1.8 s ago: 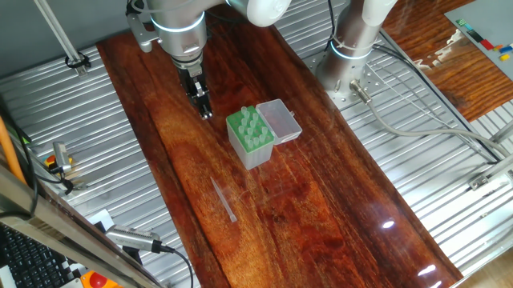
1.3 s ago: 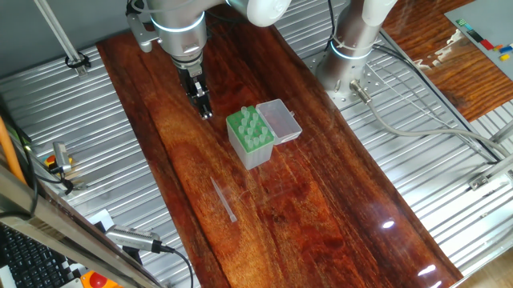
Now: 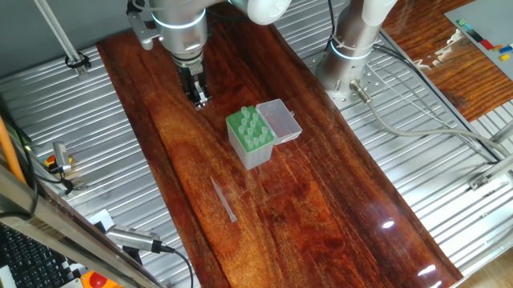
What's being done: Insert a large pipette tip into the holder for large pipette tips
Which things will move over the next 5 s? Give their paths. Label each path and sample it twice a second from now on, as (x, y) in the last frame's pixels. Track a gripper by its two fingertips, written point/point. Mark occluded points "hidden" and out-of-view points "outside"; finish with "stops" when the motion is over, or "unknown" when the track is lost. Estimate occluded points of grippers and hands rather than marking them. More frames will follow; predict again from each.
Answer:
gripper: (199, 108)/(197, 105) (198, 106)/(198, 106) (198, 106)/(198, 106) (198, 106)/(198, 106) (198, 106)/(198, 106) (198, 106)/(198, 106) (198, 106)/(198, 106) (198, 106)/(198, 106) (198, 106)/(198, 106) (198, 107)/(198, 107) (185, 117)/(185, 117)

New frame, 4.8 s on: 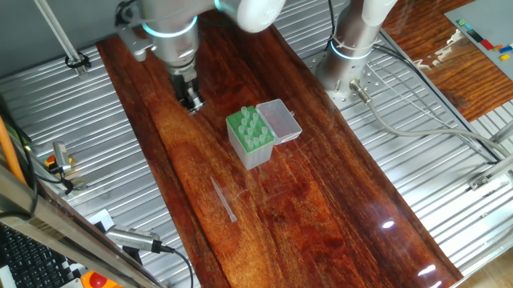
gripper: (191, 112)/(191, 112) (188, 116)/(188, 116) (187, 116)/(187, 116) (194, 129)/(194, 129) (203, 148)/(203, 148) (204, 147)/(204, 147) (211, 178)/(211, 178) (217, 184)/(210, 181) (217, 186)/(210, 185) (221, 196)/(213, 196) (222, 198)/(215, 198)

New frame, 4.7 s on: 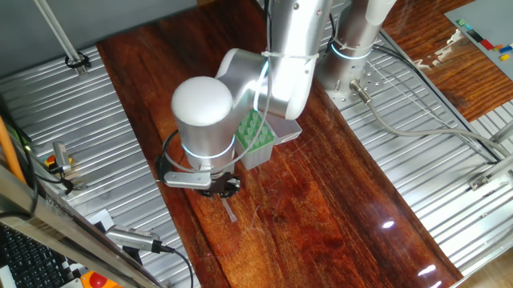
gripper: (222, 197)/(215, 197) (222, 198)/(215, 198) (223, 200)/(216, 200) (227, 204)/(216, 205) (228, 203)/(215, 207) (235, 208)/(222, 212) (238, 212)/(228, 215) (237, 214)/(230, 216) stops

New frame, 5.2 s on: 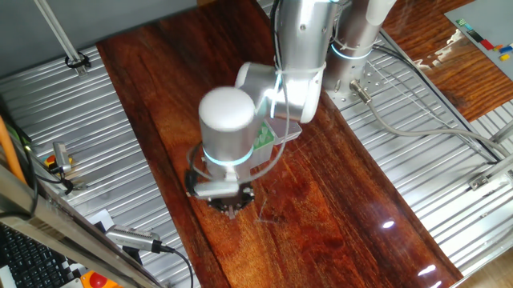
large clear pipette tip: (227, 198) (223, 185) (220, 175) (219, 171) (220, 170) (223, 166) (229, 153) (233, 147) stops
gripper: (234, 212)/(231, 213) (228, 197)/(225, 197) (225, 178)/(221, 178) (224, 180)/(220, 180) (224, 180)/(220, 180) (224, 179)/(221, 179) (231, 165)/(227, 165) (238, 153)/(235, 153) stops

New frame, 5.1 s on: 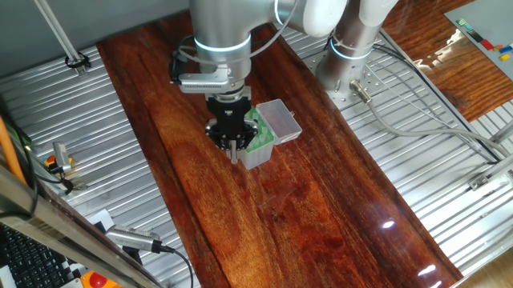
large clear pipette tip: (232, 147) (233, 144) (233, 141) (233, 142) (234, 141) (236, 138) (236, 137) (236, 135) (232, 139) (232, 140) hidden
gripper: (236, 155)/(233, 155) (236, 150)/(233, 150) (237, 149)/(233, 149) (237, 148)/(234, 148) (237, 148)/(234, 148) (239, 143)/(236, 144) (239, 143)/(235, 143) (239, 140)/(236, 141) (241, 140)/(235, 141) (249, 138)/(228, 140) (245, 150)/(216, 152)

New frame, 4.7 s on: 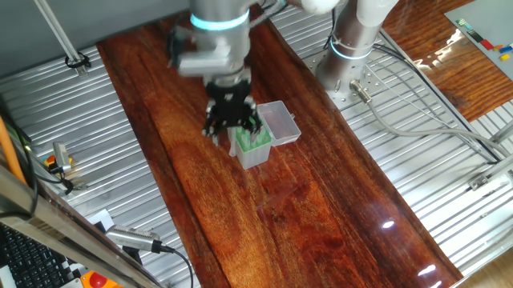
gripper: (249, 142)/(220, 144) (241, 156)/(217, 157) (241, 155)/(217, 156) (242, 155)/(218, 153) (243, 155)/(219, 151) (246, 152)/(222, 150) (251, 147)/(228, 146) (250, 150)/(226, 148) (249, 150)/(226, 150) (247, 151)/(226, 152) (245, 151)/(230, 152)

